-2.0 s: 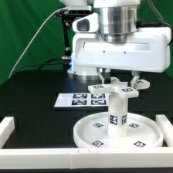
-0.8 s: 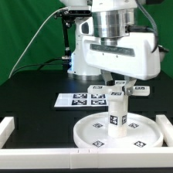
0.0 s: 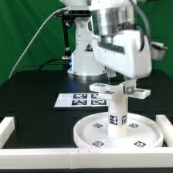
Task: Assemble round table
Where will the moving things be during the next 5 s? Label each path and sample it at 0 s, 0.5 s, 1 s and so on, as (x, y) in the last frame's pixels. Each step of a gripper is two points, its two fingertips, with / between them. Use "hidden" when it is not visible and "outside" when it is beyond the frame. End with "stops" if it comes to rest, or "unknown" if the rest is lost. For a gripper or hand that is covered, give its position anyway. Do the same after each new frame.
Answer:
gripper: (114, 86)/(128, 93) (109, 82)/(137, 83) (110, 83)/(141, 82) (103, 88)/(133, 85) (105, 93)/(131, 91) (108, 92)/(128, 91) (109, 91)/(127, 93) (111, 91)/(125, 93) (118, 91)/(119, 95) (113, 84)/(124, 90) (107, 82)/(133, 83)

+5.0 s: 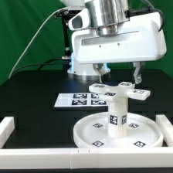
gripper: (107, 82)/(133, 83) (103, 84)/(134, 82) (102, 89)/(132, 85) (105, 91)/(134, 87) (100, 97)/(130, 93) (105, 96)/(125, 94) (108, 95)/(129, 96) (110, 94)/(126, 97) (116, 93)/(120, 99) (118, 93)/(119, 99) (118, 81)/(132, 86)

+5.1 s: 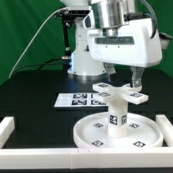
gripper: (116, 81)/(134, 86) (110, 83)/(137, 84) (103, 85)/(133, 83) (103, 88)/(134, 87) (103, 90)/(134, 90) (105, 88)/(136, 86) (105, 88)/(136, 86) (105, 91)/(135, 89) (105, 93)/(135, 91) (107, 91)/(136, 89) (105, 91)/(132, 88)

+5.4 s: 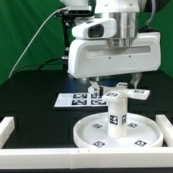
gripper: (102, 95)/(129, 92) (106, 95)/(125, 93) (108, 94)/(128, 95) (110, 93)/(127, 96) (114, 92)/(123, 97) (118, 92)/(119, 97) (116, 81)/(128, 86) (108, 81)/(136, 80) (102, 83)/(133, 80) (97, 84)/(128, 81) (99, 89)/(130, 88)

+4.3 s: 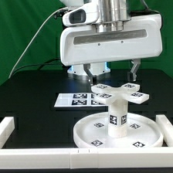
gripper: (97, 84)/(128, 81) (99, 89)/(130, 87) (102, 89)/(132, 88) (99, 95)/(130, 94) (103, 96)/(129, 95) (106, 96)/(127, 96) (111, 94)/(127, 98) (113, 93)/(124, 98) (120, 93)/(118, 99) (122, 93)/(115, 98) (121, 76)/(124, 83)

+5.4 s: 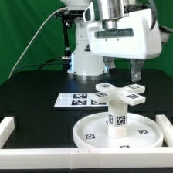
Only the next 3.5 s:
gripper: (115, 76)/(133, 80) (100, 85)/(130, 86) (101, 86)/(132, 87) (103, 91)/(133, 92) (103, 96)/(130, 97) (107, 96)/(127, 98) (111, 95)/(127, 100) (115, 94)/(123, 101)

